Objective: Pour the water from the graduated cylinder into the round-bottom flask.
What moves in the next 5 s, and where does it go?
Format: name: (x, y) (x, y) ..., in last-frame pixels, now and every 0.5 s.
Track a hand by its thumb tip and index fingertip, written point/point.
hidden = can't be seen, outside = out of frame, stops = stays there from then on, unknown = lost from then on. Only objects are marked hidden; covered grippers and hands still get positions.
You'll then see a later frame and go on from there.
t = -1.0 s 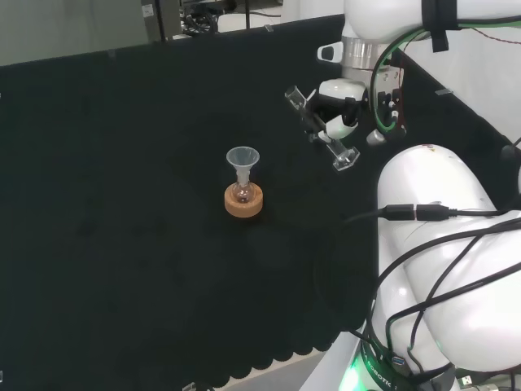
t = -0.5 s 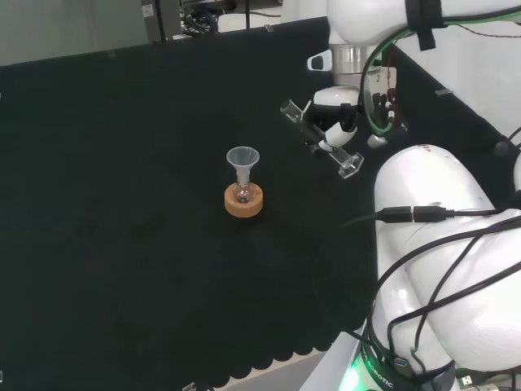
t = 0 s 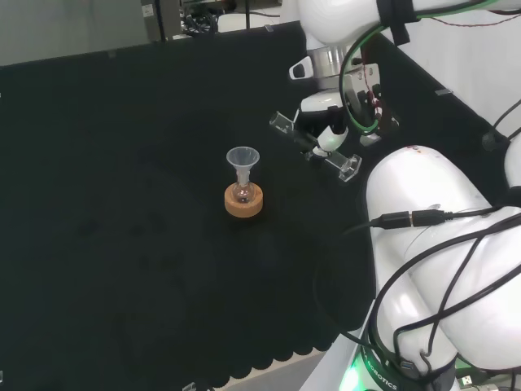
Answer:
clear graduated cylinder: (314, 144) (310, 148) (309, 154) (308, 156) (306, 156) (304, 156) (303, 155) (302, 152) (305, 150) stops
white and black robot hand: (309, 156)/(298, 136) (305, 162)/(292, 143) (308, 167)/(292, 150) (309, 168)/(291, 153) (307, 167)/(289, 153) (306, 166)/(287, 152) (306, 165)/(287, 152) (305, 163)/(285, 149) (309, 160)/(288, 147) stops

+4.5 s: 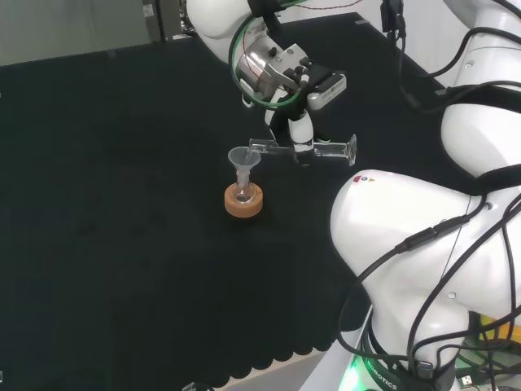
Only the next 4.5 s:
clear graduated cylinder: (302, 148) (303, 148) (304, 147) (304, 146) (303, 146) (302, 146) (301, 144) (305, 139) (313, 133) (306, 120)
white and black robot hand: (305, 160)/(285, 145) (306, 159)/(286, 145) (307, 158)/(287, 144) (307, 158)/(287, 144) (306, 158)/(286, 144) (305, 157)/(285, 143) (304, 155)/(284, 141) (307, 152)/(288, 136) (313, 145)/(297, 128) (300, 134)/(292, 111)

